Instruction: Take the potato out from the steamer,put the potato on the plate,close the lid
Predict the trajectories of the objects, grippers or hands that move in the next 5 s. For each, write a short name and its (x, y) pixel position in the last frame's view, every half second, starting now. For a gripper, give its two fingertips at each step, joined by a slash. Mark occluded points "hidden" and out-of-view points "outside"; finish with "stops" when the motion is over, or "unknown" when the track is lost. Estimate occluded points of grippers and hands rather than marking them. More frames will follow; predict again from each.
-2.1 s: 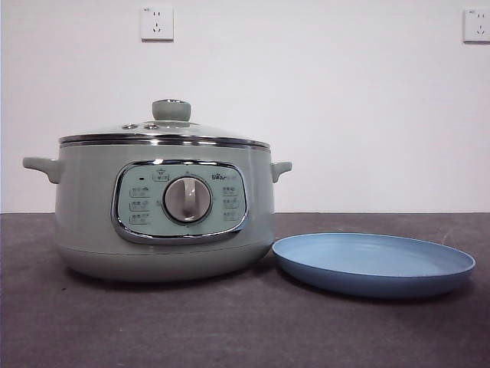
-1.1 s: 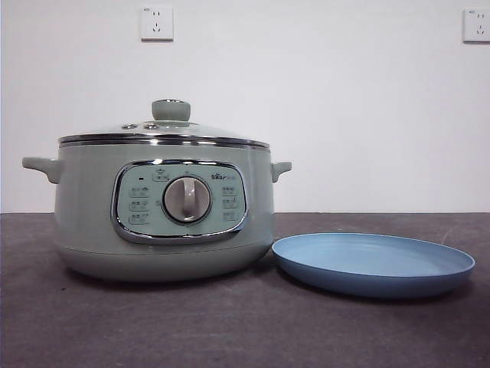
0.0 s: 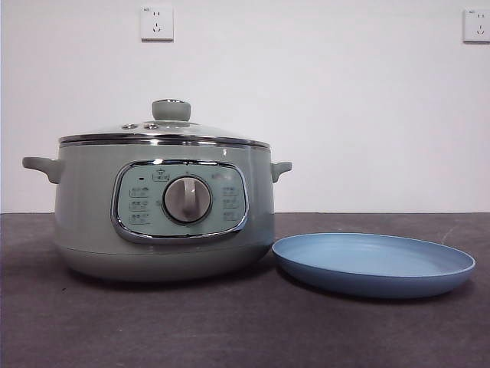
glass steamer lid with knob: (165, 131) (165, 131) (165, 131) (165, 131) (165, 131) (165, 131) (165, 130) (167, 107) (174, 32) hidden hidden
left gripper: outside outside outside (118, 5)/(164, 0) (146, 77)/(193, 61) (153, 123)/(201, 111) (154, 123)/(196, 119) (158, 94)/(192, 93) (159, 9)/(193, 8) outside outside

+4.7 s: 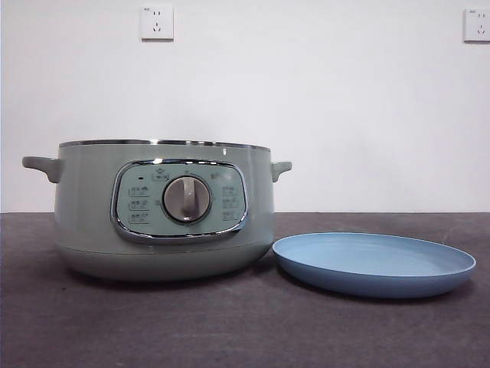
brown potato: hidden hidden hidden hidden hidden hidden (390, 8) (380, 168) (385, 238) (397, 247) (398, 247)
right gripper: outside (166, 2)/(227, 24) (145, 107)/(211, 136) (139, 171)/(206, 194) (145, 173)/(184, 182) outside (367, 0)/(410, 0) (358, 163)/(402, 157) (362, 234)/(406, 228) (357, 243)/(422, 245) (351, 116)/(421, 133)

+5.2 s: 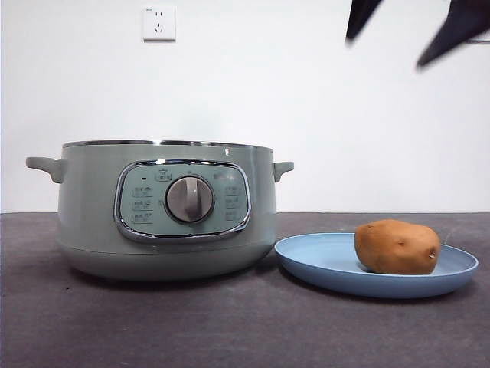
glass steamer lid with knob: hidden (164, 51) (159, 118) (162, 127) stops
left gripper: outside (156, 25)/(191, 20) (156, 101)/(189, 100) (159, 115)/(193, 112) (160, 117)/(196, 114) (158, 117)/(201, 115) outside outside outside outside outside

